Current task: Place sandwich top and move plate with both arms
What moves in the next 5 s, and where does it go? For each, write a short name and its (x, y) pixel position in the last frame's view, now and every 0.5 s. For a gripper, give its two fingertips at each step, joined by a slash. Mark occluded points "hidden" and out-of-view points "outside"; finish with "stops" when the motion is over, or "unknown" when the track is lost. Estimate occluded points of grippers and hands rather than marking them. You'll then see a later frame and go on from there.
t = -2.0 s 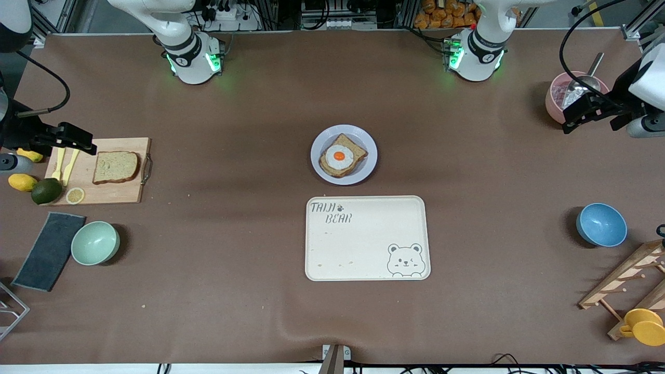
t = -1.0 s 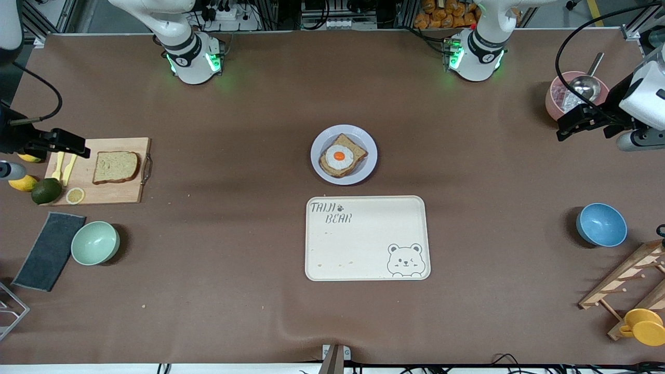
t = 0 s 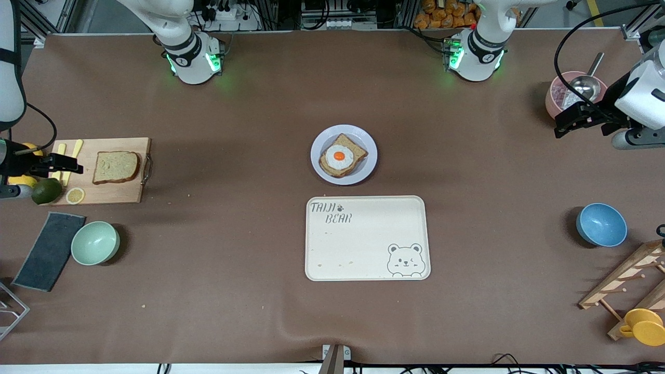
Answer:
plain bread slice: (116, 167) (116, 167) (116, 167) (116, 167) (116, 167) (116, 167) (118, 167) (135, 168) (151, 169) (191, 169) (250, 166)
robot's left gripper: (558, 135)/(601, 132) (555, 134)/(598, 132) (553, 135)/(595, 133) (550, 139)/(591, 136) (545, 146)/(586, 144) (543, 148)/(584, 146) (543, 148)/(583, 146) (541, 148)/(582, 146) (540, 148)/(580, 146) (529, 147)/(569, 145) (530, 147)/(570, 145)
robot's right gripper: (48, 174)/(80, 170) (50, 171)/(78, 168) (62, 175)/(84, 172) (73, 174)/(90, 171) (82, 171)/(97, 168) (92, 169)/(102, 167) (98, 169)/(100, 168) (99, 169)/(101, 169) (112, 172)/(114, 171) (174, 173)/(175, 172) (233, 169)/(234, 168)

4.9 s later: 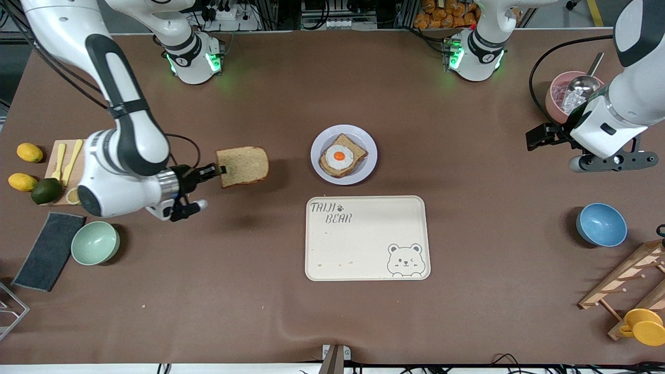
plain bread slice: (242, 166) (292, 166) (323, 155) (340, 150) stops
robot's left gripper: (530, 147)/(570, 145) (531, 147)/(570, 144) (530, 146)/(569, 143) (529, 146)/(569, 143) (529, 145)/(568, 143) (528, 145)/(566, 143) (496, 153)/(525, 151) (453, 172)/(472, 170) (433, 171)/(445, 173) (409, 176)/(417, 181) (393, 172)/(398, 179)
robot's right gripper: (226, 169)/(227, 169) (274, 168)/(275, 167) (315, 154)/(316, 153) (321, 151)/(323, 150) (320, 149)/(331, 147) (307, 156)/(331, 152) (255, 174)/(281, 173) (167, 196)/(197, 190) (94, 198)/(122, 189) (34, 181)/(66, 170) (63, 161)/(96, 162)

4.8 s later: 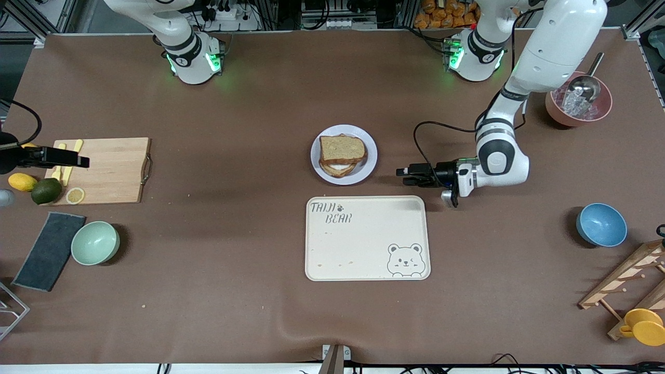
plain bread slice: (342, 150) (342, 150) (342, 150) (342, 150) (342, 150) (342, 150) (338, 151) (335, 152) (342, 167) (350, 184) (364, 205)
round white plate: (344, 155) (344, 155) (344, 155) (344, 155) (344, 155) (344, 155) (341, 155) (339, 156) (345, 170) (353, 187) (368, 207)
bread slice with fried egg: (343, 156) (343, 156) (343, 156) (343, 156) (343, 156) (343, 156) (340, 157) (337, 158) (343, 173) (351, 190) (366, 211)
robot's left gripper: (397, 173)/(403, 181) (386, 170)/(391, 176) (378, 167)/(383, 172) (371, 165)/(375, 169) (367, 165)/(370, 168) (365, 166)/(367, 168) (363, 165)/(363, 166) (360, 166)/(361, 166) (353, 170)/(353, 171) (361, 182)/(361, 182) (399, 210)/(399, 210)
robot's right gripper: (54, 163)/(87, 162) (72, 156)/(105, 158) (70, 156)/(107, 156) (61, 157)/(97, 157) (58, 144)/(96, 144) (57, 149)/(94, 150) (51, 151)/(89, 153) (40, 152)/(79, 154) stops

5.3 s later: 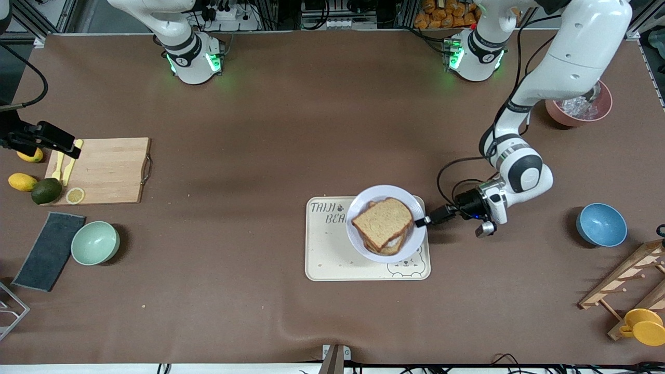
plain bread slice: (382, 222) (392, 241) (387, 244) (385, 243) (385, 243) (390, 242) (396, 241) stops
round white plate: (387, 223) (395, 241) (390, 243) (389, 243) (389, 243) (393, 243) stops
bread slice with fried egg: (384, 228) (393, 245) (388, 246) (387, 246) (387, 246) (391, 245) (397, 244) stops
robot's left gripper: (416, 224)/(416, 225) (426, 242)/(426, 242) (419, 244)/(419, 244) (415, 244)/(415, 244) (418, 244)/(418, 244) (422, 239)/(423, 242) (455, 239)/(456, 240) (472, 243)/(477, 242) (504, 222)/(522, 220) (563, 190)/(605, 192) (585, 160)/(633, 161)

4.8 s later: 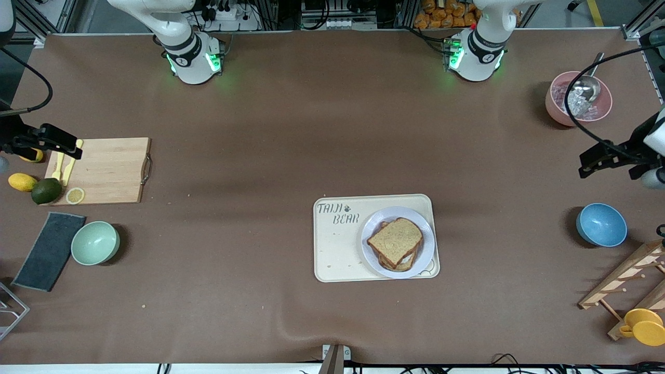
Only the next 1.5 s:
robot's left gripper: (582, 175)/(628, 176) (587, 145)/(635, 146) (596, 134)/(644, 132) (571, 120)/(618, 118)

